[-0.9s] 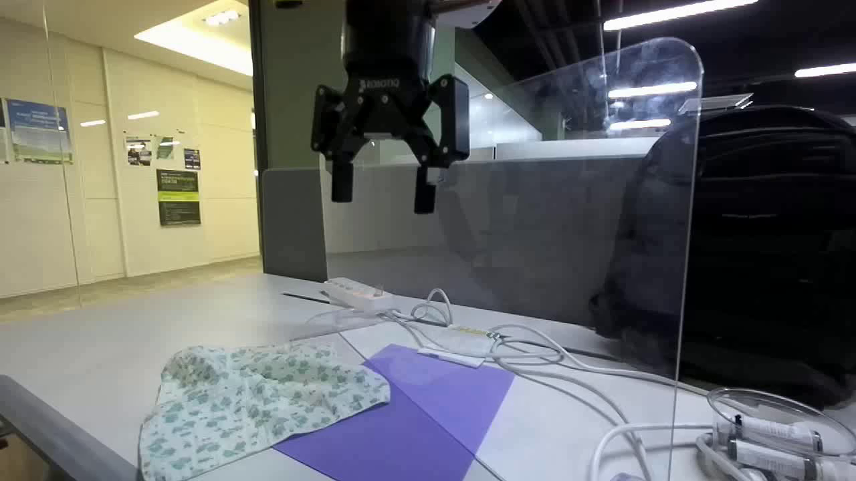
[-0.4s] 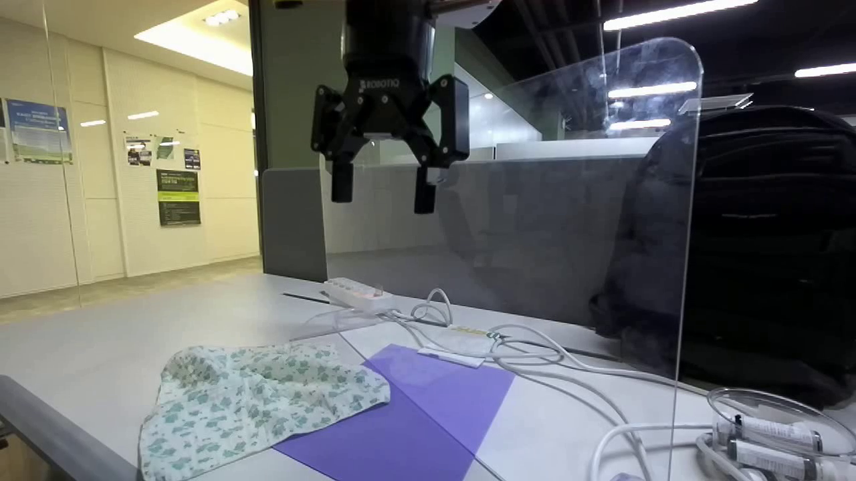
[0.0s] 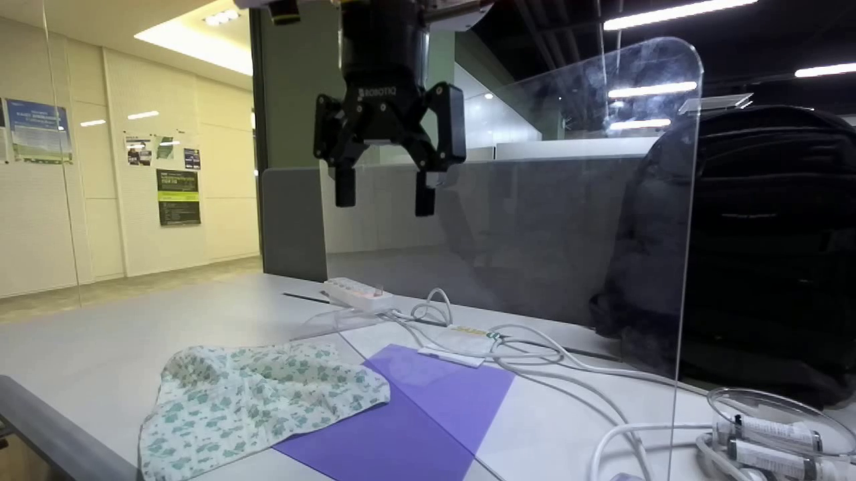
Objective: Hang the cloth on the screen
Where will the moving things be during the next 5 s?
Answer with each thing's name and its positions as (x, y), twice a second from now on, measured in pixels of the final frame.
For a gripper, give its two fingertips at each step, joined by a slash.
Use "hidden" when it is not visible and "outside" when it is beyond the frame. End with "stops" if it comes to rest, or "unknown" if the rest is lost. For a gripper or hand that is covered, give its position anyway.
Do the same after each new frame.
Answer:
white cloth with green print: (247, 401) (247, 401) (247, 401) (247, 401) (247, 401) (247, 401) (247, 401) (247, 402) (248, 403) (260, 386) (295, 337)
gripper: (424, 213)/(350, 206) (372, 262)/(309, 260) (321, 333)/(259, 328) (333, 325)/(270, 323) (324, 360)/(260, 362) (303, 397)/(236, 401) (298, 423)/(231, 429) (287, 440)/(256, 444) (267, 441)/(266, 441) (294, 383)/(293, 383) (303, 266)/(302, 266)

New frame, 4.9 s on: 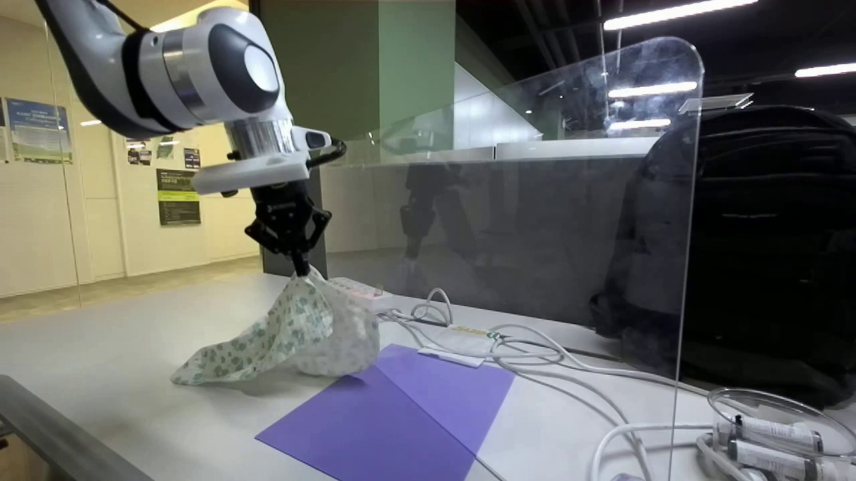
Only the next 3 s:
white cloth with green print: (296, 337) (289, 339) (293, 309) (311, 257) (327, 198) (337, 161) (344, 160)
gripper: (305, 275)/(304, 275) (303, 275)/(302, 275) (312, 230)/(311, 230) (312, 174)/(311, 174) (361, 101)/(360, 101) (381, 59)/(380, 59) (425, 86)/(425, 86)

